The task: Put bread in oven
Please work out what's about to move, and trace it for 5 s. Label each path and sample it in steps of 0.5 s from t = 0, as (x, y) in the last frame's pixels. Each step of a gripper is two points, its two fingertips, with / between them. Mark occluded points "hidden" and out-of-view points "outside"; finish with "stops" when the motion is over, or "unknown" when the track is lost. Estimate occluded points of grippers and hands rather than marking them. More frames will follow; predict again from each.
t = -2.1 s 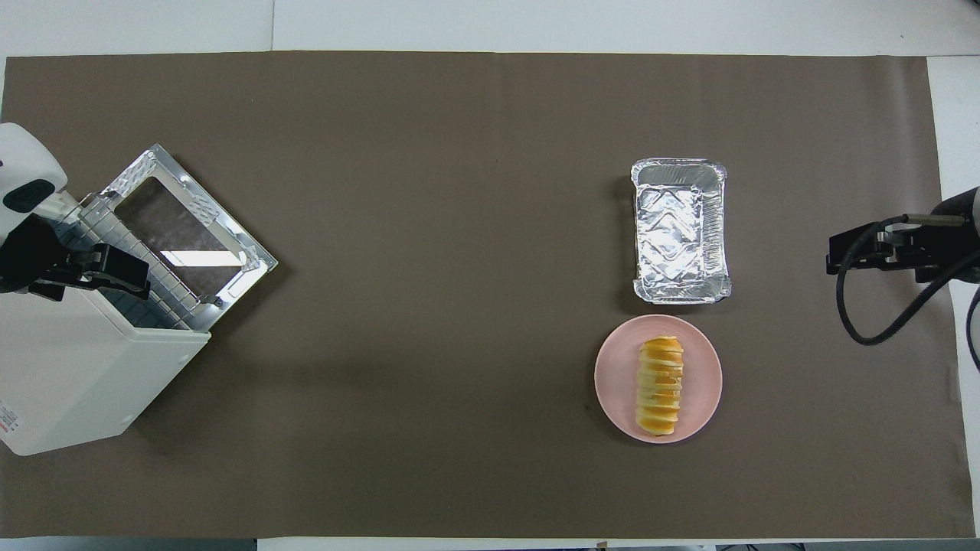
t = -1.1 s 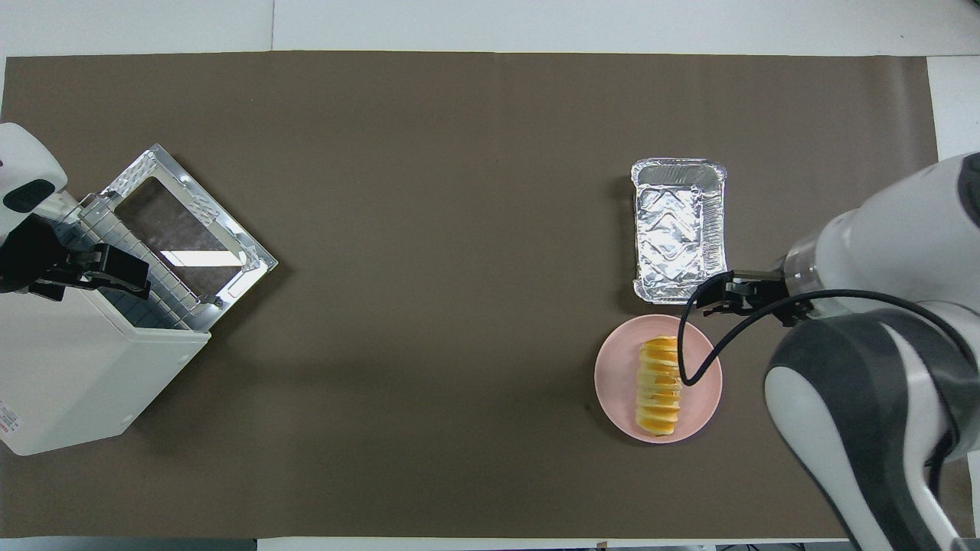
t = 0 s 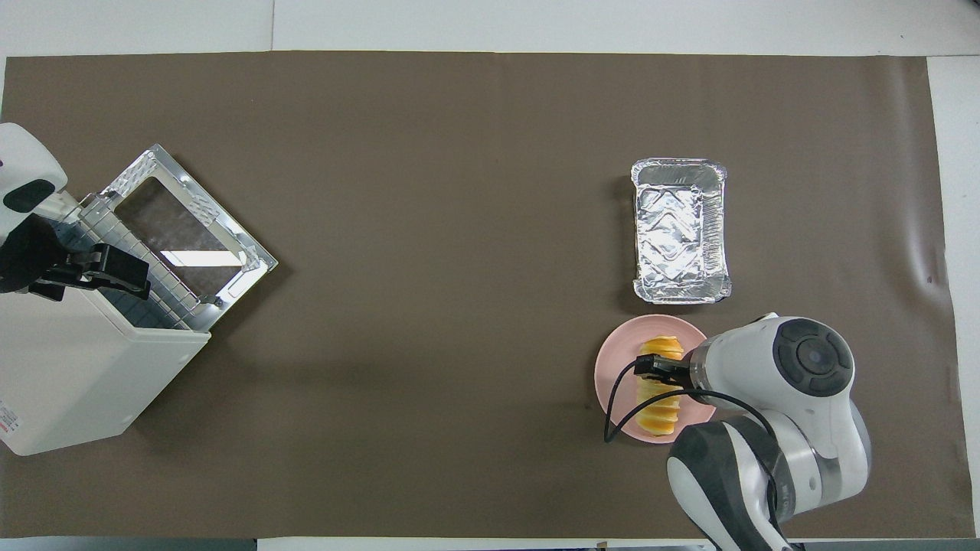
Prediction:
yellow bread loaf: (660, 386) (660, 386) (663, 387) (678, 329) (679, 273) (672, 231) (679, 239) (667, 242) stops
robot's right gripper: (700, 385)/(645, 371) (686, 392)/(640, 379) (664, 386)/(657, 384) (673, 345)/(668, 343) (684, 231)/(678, 230) (673, 231)/(668, 231) (682, 240)/(677, 240) (671, 243)/(666, 243) (678, 243)/(651, 243) (732, 239)/(680, 235) (739, 242)/(686, 237)

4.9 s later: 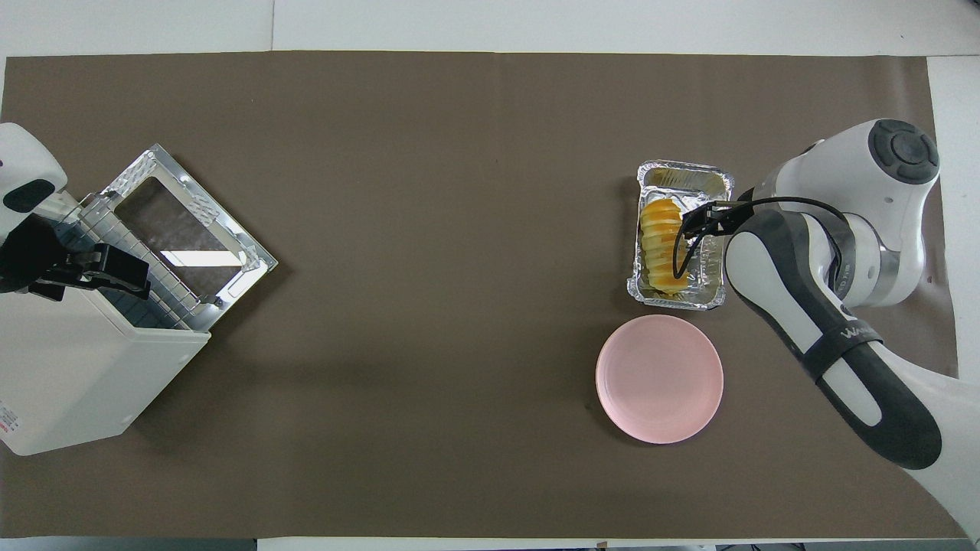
yellow bread loaf: (661, 245) (662, 245) (663, 246) (543, 224) (446, 228) (435, 237) stops
aluminium foil tray: (681, 236) (681, 236) (678, 235) (550, 211) (453, 214) (441, 223) stops
robot's left gripper: (139, 289)/(57, 291) (139, 289)/(57, 291) (139, 289)/(57, 291) (139, 289)/(57, 291) (139, 289)/(57, 291) (139, 289)/(57, 291) (139, 289)/(57, 291) (139, 289)/(57, 291) (139, 289)/(57, 291) (139, 288)/(57, 290) (178, 281)/(97, 277)
robot's right gripper: (738, 238)/(685, 233) (734, 257)/(697, 252) (705, 247)/(704, 247) (587, 221)/(586, 221) (477, 228)/(476, 228) (481, 241)/(473, 240) (557, 202)/(503, 199) (758, 183)/(682, 186) (937, 245)/(847, 240) (906, 236)/(822, 231) (924, 236)/(840, 229)

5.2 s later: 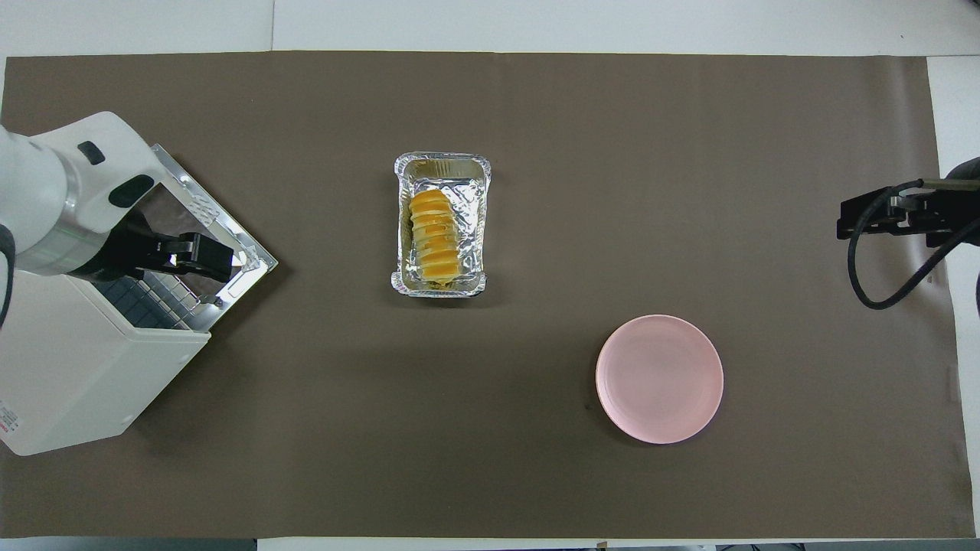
yellow bread loaf: (435, 237) (435, 237) hidden hidden hidden hidden hidden (329, 222) (204, 224) (137, 243) (130, 260)
aluminium foil tray: (441, 223) (441, 223) (441, 223) (441, 223) (441, 223) (441, 225) (407, 220) (324, 210) (192, 213) (125, 235) (118, 253)
robot's left gripper: (220, 270)/(140, 269) (409, 238)/(336, 239) (509, 232)/(449, 235) (506, 235)/(459, 238) (499, 240)/(467, 243) (483, 246)/(477, 246) (452, 240)/(451, 240) (317, 184)/(316, 185) (221, 198)/(220, 198) (175, 216)/(174, 216) (163, 236)/(162, 237)

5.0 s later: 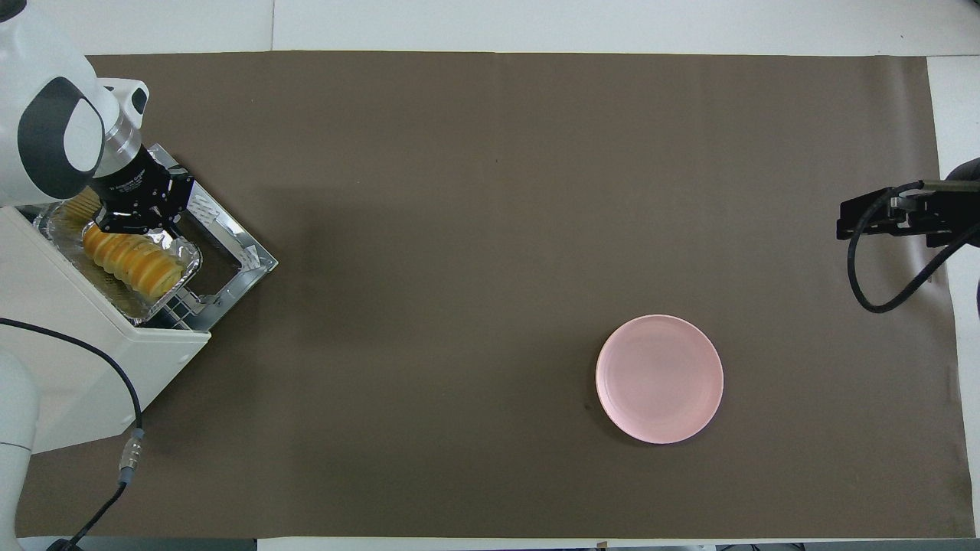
yellow bread loaf: (130, 260) (113, 278) (107, 286) stops
aluminium foil tray: (118, 253) (100, 261) stops
robot's left gripper: (164, 236)/(163, 237) (150, 249)/(149, 250) (141, 262)/(140, 262) (147, 258)/(131, 267) (163, 217)/(100, 245) (152, 195)/(77, 207) (104, 217)/(19, 221) (74, 265)/outside (91, 272)/(8, 262) (86, 285)/(1, 275) (93, 303)/(8, 293)

